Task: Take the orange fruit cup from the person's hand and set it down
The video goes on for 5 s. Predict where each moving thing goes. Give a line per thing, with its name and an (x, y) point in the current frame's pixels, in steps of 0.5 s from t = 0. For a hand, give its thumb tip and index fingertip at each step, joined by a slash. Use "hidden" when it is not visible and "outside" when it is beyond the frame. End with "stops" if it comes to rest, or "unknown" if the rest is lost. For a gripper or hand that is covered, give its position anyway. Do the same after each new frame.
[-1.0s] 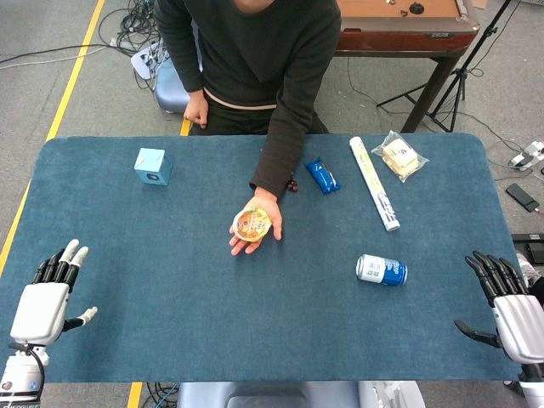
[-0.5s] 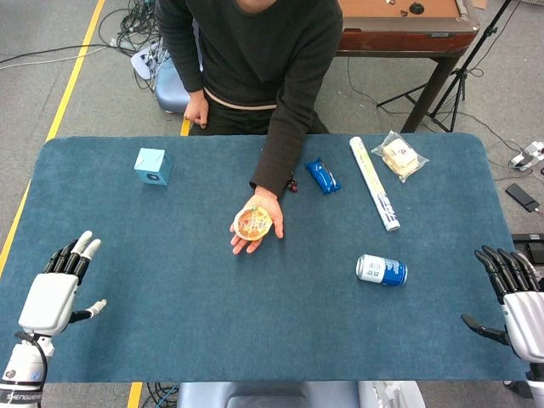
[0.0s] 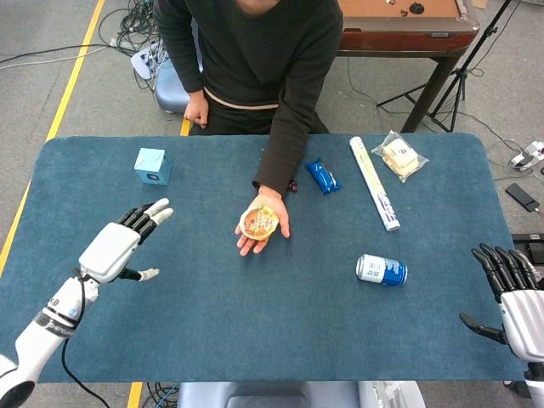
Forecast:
orange fruit cup: (259, 223) (257, 223) (257, 223) (257, 223) (256, 222) (246, 218) (194, 221) (182, 235) stops
left robot hand: (157, 271)/(172, 211) (210, 257)/(235, 203) (235, 249)/(267, 200) (246, 248)/(276, 203) (250, 245)/(276, 204) (246, 239)/(260, 201) (196, 241)/(207, 202) (184, 253)/(196, 217) (182, 252)/(199, 205) (154, 254)/(161, 200) (103, 283)/(91, 225)
right robot hand: (460, 314)/(472, 249) (457, 316)/(469, 251) (460, 317)/(473, 252) (466, 319)/(481, 255) (472, 320)/(488, 257) (473, 320)/(490, 257) (467, 320)/(482, 255) (465, 320)/(479, 256) (466, 320)/(481, 256) (462, 319)/(476, 256) (454, 319)/(465, 255)

